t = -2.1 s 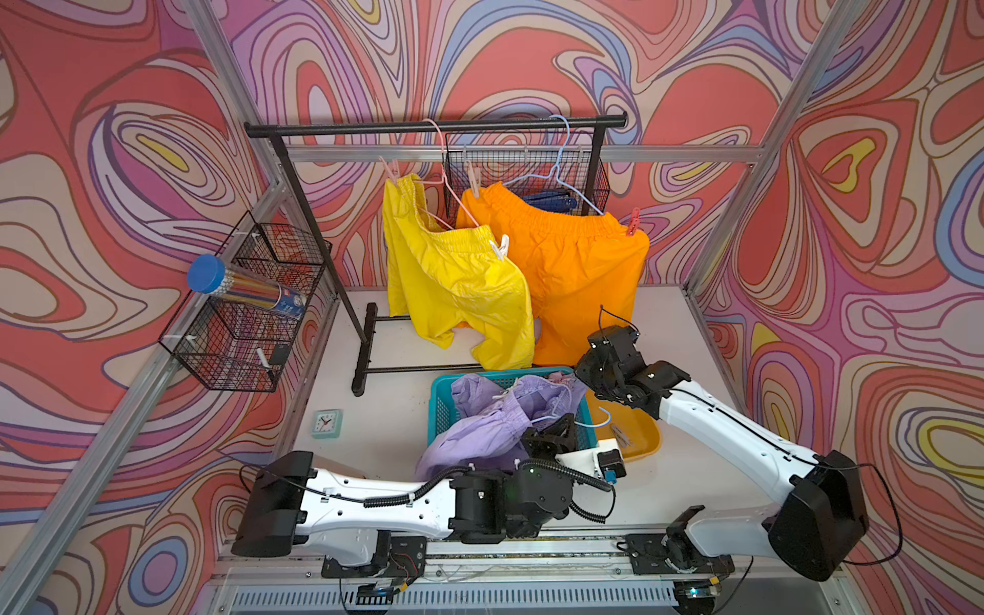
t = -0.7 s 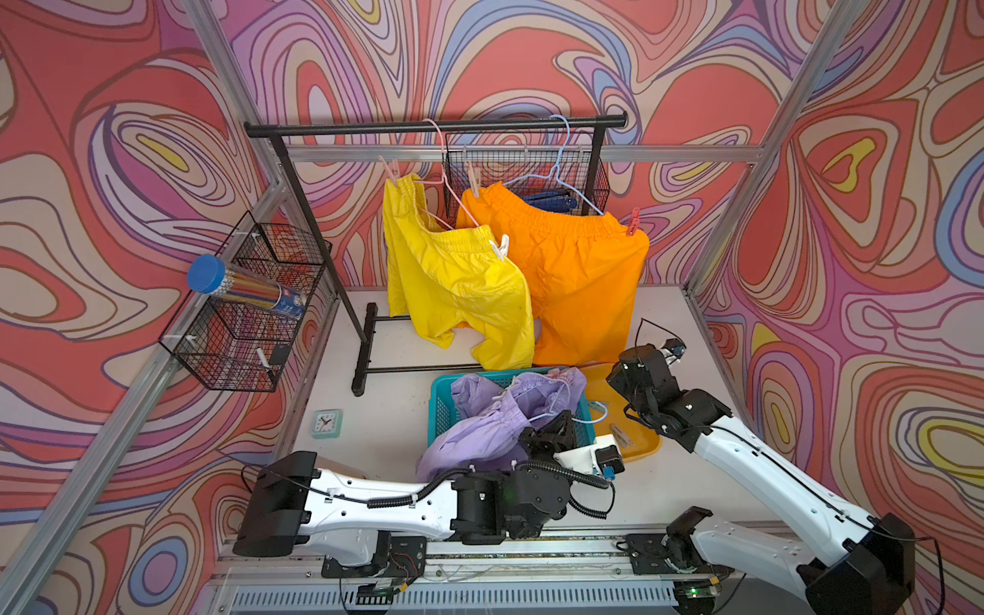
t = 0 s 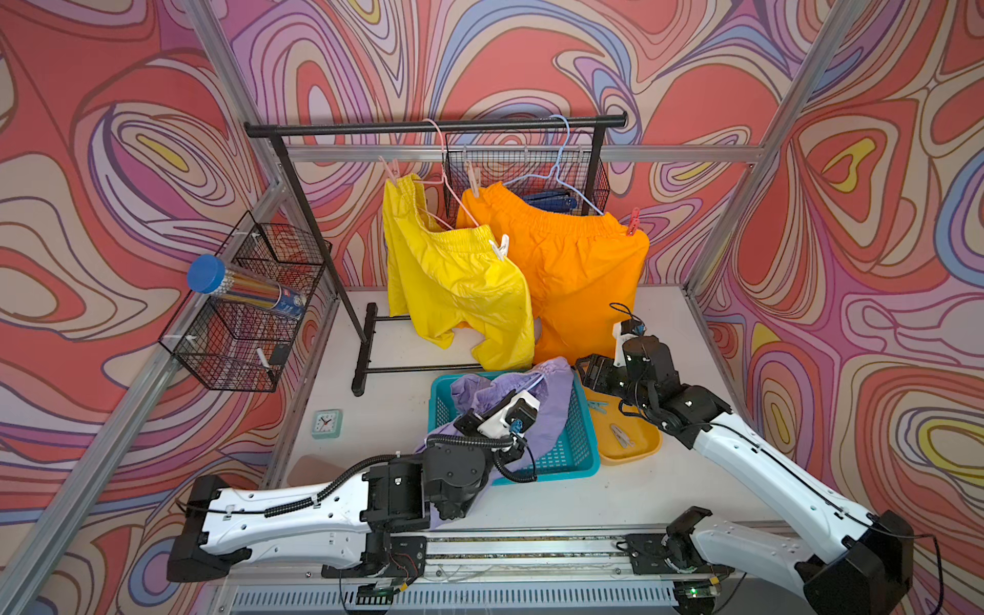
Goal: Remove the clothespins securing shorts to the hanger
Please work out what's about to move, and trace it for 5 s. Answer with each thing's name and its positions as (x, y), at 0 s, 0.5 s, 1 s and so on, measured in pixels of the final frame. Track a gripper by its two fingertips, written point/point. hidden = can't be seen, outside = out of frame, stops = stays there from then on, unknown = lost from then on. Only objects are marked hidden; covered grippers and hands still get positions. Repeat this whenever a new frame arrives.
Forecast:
purple shorts: (498, 429) (494, 441) (492, 442) (490, 443) (490, 442) (488, 442) (487, 441) (489, 442) (489, 446) (489, 453) (490, 461)
light blue wire hanger: (507, 406) (504, 409) (503, 408) (503, 407) (500, 405) (494, 403) (492, 406) (490, 411) (490, 417) (496, 415) (506, 412)
robot's left gripper: (516, 391)/(518, 393) (502, 395)/(505, 396) (502, 396)/(504, 397) (499, 392)/(501, 394) (499, 390)/(501, 391) (497, 393)/(499, 395) (485, 408)/(487, 409) (489, 420)/(491, 422) (478, 431)/(480, 433) (491, 440)/(493, 442) (510, 441)/(512, 443)
robot's right gripper: (577, 362)/(599, 367) (564, 354)/(584, 357) (555, 367)/(571, 368) (539, 391)/(551, 389) (530, 400)/(541, 398) (533, 386)/(534, 386) (539, 374)/(540, 374) (545, 371)/(546, 371) (550, 376)/(550, 376) (541, 379)/(541, 379) (535, 368)/(536, 368)

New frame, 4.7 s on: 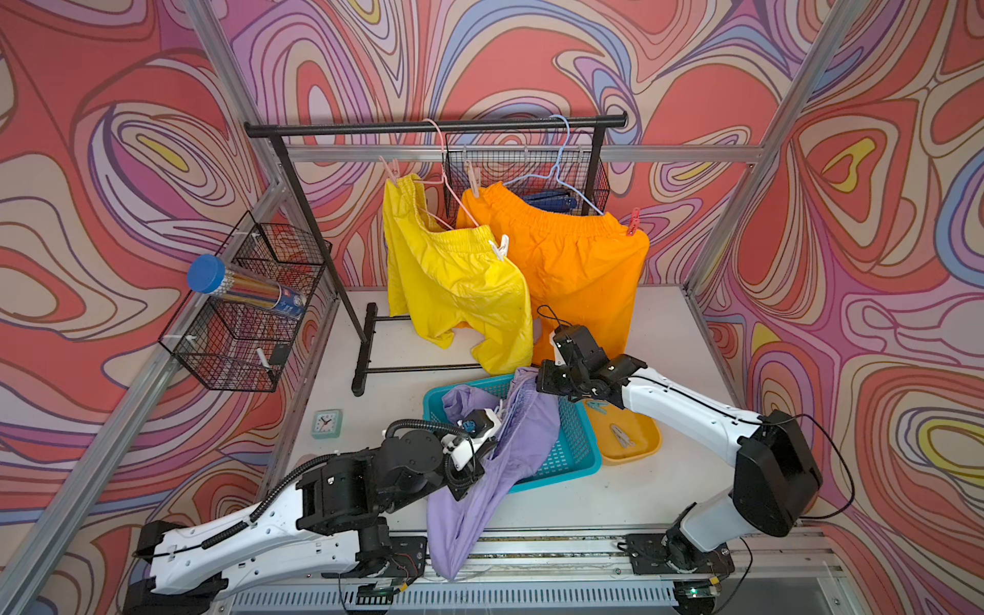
purple shorts: (489, 455) (490, 464) (489, 470) stops
light blue wire hanger: (498, 414) (512, 411) (504, 411) (506, 400) (508, 390) (510, 384) (508, 378) (514, 378) (518, 374) (525, 364) (551, 354)
robot's left gripper: (496, 441)/(498, 443) (513, 440)/(514, 442) (497, 440)/(498, 442) (492, 423)/(493, 425) (505, 406)/(507, 408) (512, 392)/(513, 394) (509, 383)/(510, 384) (514, 383)/(516, 385) (513, 381)/(520, 386) (468, 380)/(509, 409) (464, 392)/(505, 423)
robot's right gripper: (538, 379)/(538, 379) (534, 370)/(535, 370) (534, 379)/(535, 379) (528, 384)/(533, 385) (529, 370)/(538, 371) (519, 389)/(524, 388) (517, 400)/(520, 396) (510, 407)/(513, 404) (507, 400)/(508, 400) (513, 385)/(514, 384) (538, 368)/(538, 367)

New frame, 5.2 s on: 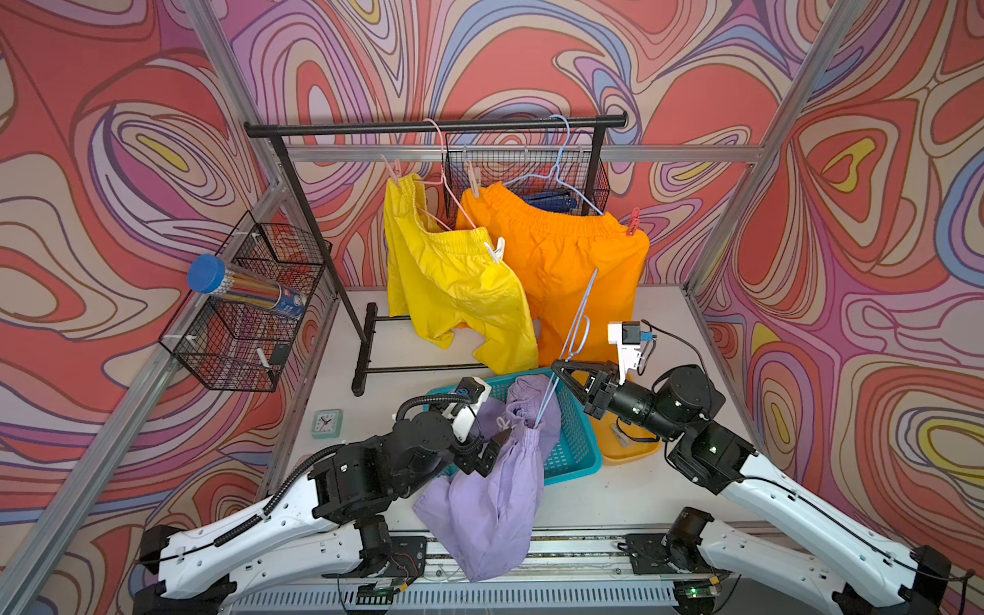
purple shorts: (490, 475) (492, 474) (494, 474) (495, 473) (493, 470) (500, 460) (506, 460) (506, 466) (506, 466) (508, 466) (511, 459)
light blue wire hanger: (566, 351) (606, 361) (637, 367) (643, 362) (646, 361) (659, 366) (668, 369) (666, 368) stops
robot's left gripper: (470, 399)/(510, 430) (489, 414)/(525, 448) (488, 447)/(522, 479) (491, 464)/(514, 485) (509, 451)/(510, 452) (517, 376)/(518, 377) (542, 403)/(543, 404) (528, 401)/(552, 418) (503, 384)/(542, 404) (475, 456)/(515, 470) (509, 463)/(513, 464)
robot's right gripper: (553, 364)/(554, 364) (585, 362)/(586, 362) (621, 354)/(622, 354) (617, 353)/(619, 354) (620, 352)/(622, 353) (634, 356)/(635, 356) (642, 359)/(644, 359) (638, 359)/(640, 359) stops

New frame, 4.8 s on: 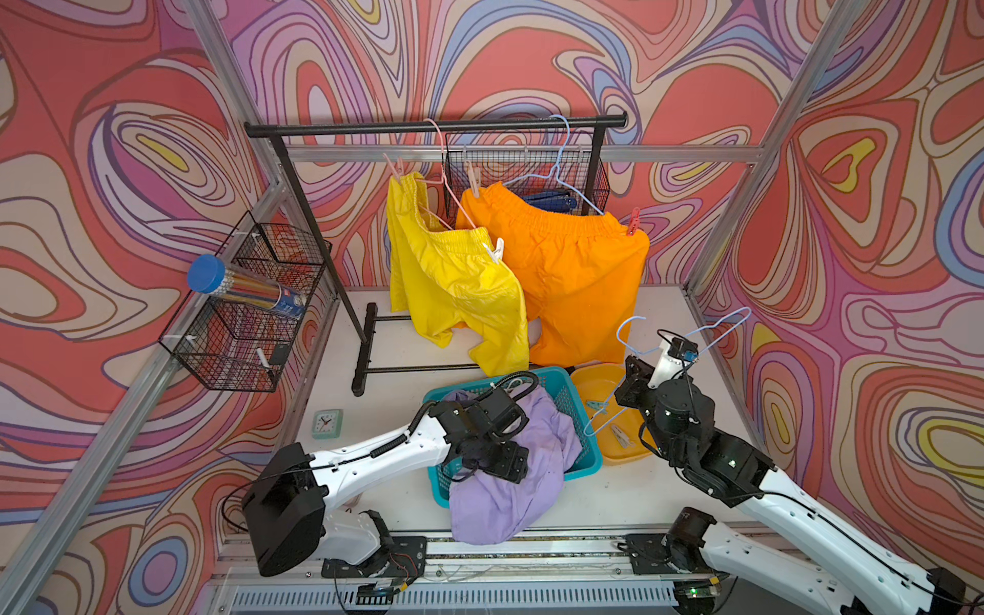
purple shorts: (510, 466) (512, 451) (505, 432) stops
light blue wire hanger: (657, 364) (663, 366) (665, 368) (665, 368) (658, 361) (648, 351) (645, 347) (641, 340) (620, 288) (569, 219) (444, 206)
robot's left gripper: (492, 464)/(525, 473) (512, 439)/(513, 440) (506, 409)/(507, 409) (487, 428)/(514, 438) (494, 390)/(530, 408) (547, 415)/(579, 443) (566, 416)/(581, 429) (577, 423)/(578, 424) (574, 393)/(575, 394) (519, 341)/(521, 342) (413, 339)/(415, 340)
robot's right gripper: (629, 358)/(630, 359) (634, 358)/(636, 358) (637, 359)/(639, 359) (635, 361)/(637, 361) (633, 355)/(635, 355) (618, 341)/(619, 341) (615, 341)/(616, 341) (620, 341)/(624, 342) (637, 358)/(659, 363) (639, 365)/(664, 371) (625, 363)/(651, 368)

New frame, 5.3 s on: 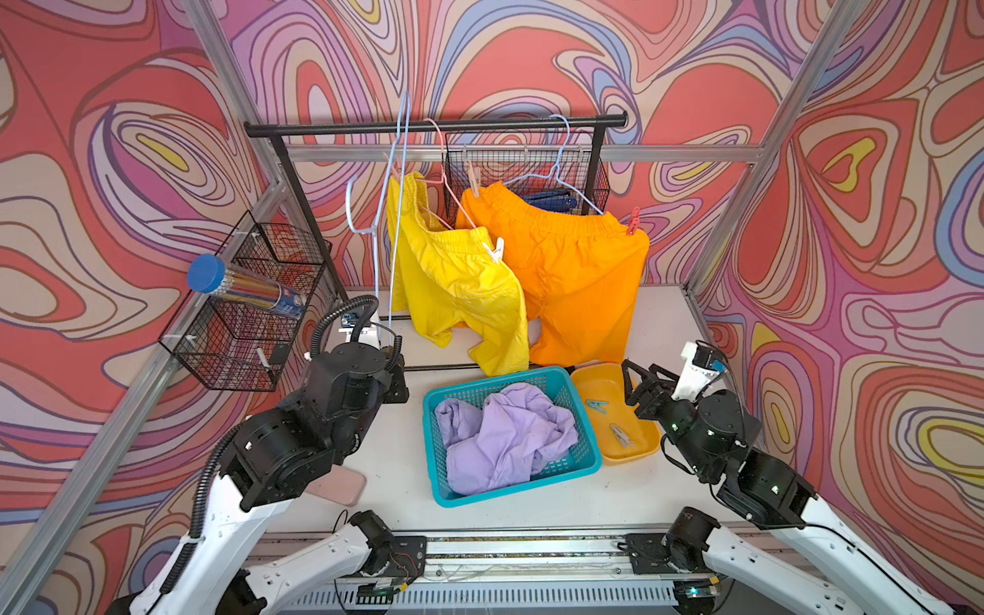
light blue wire hanger: (384, 208) (360, 203) (336, 198) (333, 190) (338, 182) (338, 190) (338, 205) (342, 216) (351, 218) (351, 216) (342, 219)
robot's left gripper: (391, 350)/(393, 350) (377, 368)/(379, 367) (372, 319)/(374, 318) (373, 282)/(374, 282) (372, 276)/(373, 275) (371, 280)/(372, 280) (373, 308)/(390, 300) (368, 351)/(403, 333) (411, 380)/(445, 368) (478, 359)/(518, 360) (505, 308)/(549, 307)
robot's right gripper: (624, 362)/(649, 367) (626, 363)/(651, 367) (621, 366)/(647, 370) (610, 365)/(637, 367) (607, 364)/(634, 366) (603, 363)/(630, 365) (598, 361)/(625, 362) (591, 358)/(619, 359) (581, 365)/(609, 368) (588, 385)/(616, 389) (589, 386)/(620, 388)

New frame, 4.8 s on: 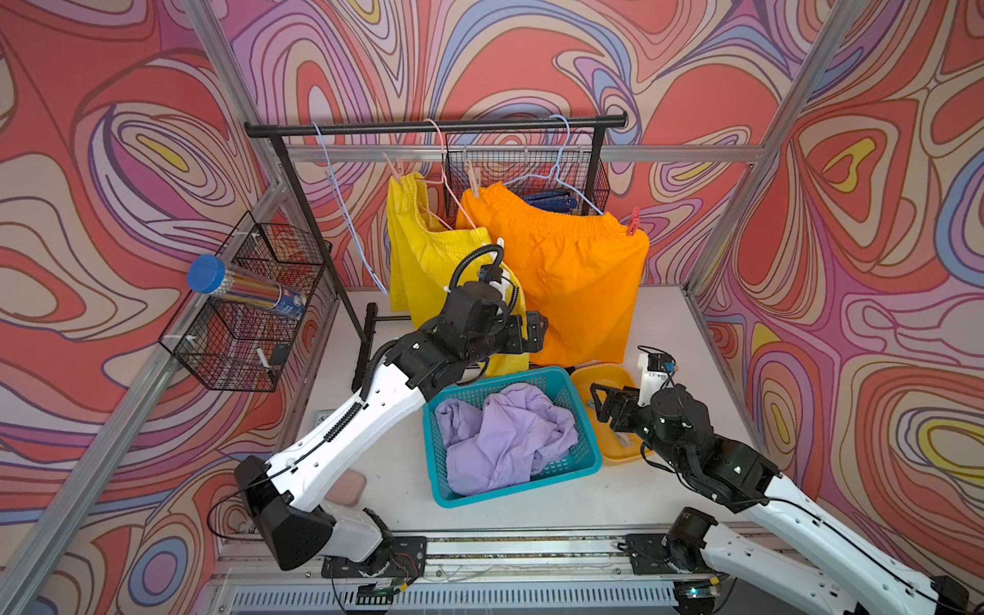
yellow shorts: (455, 280) (455, 280) (455, 279) (454, 276) (452, 276) (439, 298) (420, 333) (437, 382) (479, 423) (491, 434) (497, 435)
pink wire hanger: (444, 192) (444, 192) (443, 191) (442, 182) (426, 186) (411, 208) (405, 235) (445, 289) (510, 346) (531, 370) (538, 375)
white clothespin: (495, 249) hidden hidden hidden hidden hidden (321, 326) (361, 351) (440, 378) (472, 393) (480, 401)
pink clothespin: (397, 169) (393, 170) (392, 168) (413, 149) (430, 140) (443, 163) (460, 204) (514, 267) (558, 346) (575, 374) hidden
robot's left gripper: (504, 322)/(547, 322) (486, 287)/(533, 282) (471, 280)/(519, 273) (475, 278)/(478, 277) (455, 253)/(458, 252) (397, 297)/(400, 297) (366, 339)/(369, 339) (384, 382)/(386, 383) (455, 407)/(457, 408) (483, 419)/(485, 421) (492, 429)/(494, 430)
robot's right gripper: (592, 386)/(623, 389) (583, 388)/(614, 388) (582, 395)/(613, 394) (583, 395)/(615, 393) (582, 394)/(613, 392) (573, 392)/(605, 390) (559, 376)/(591, 374) (557, 368)/(588, 368) (571, 349)/(601, 349) (538, 347)/(566, 343) (539, 336)/(553, 333)

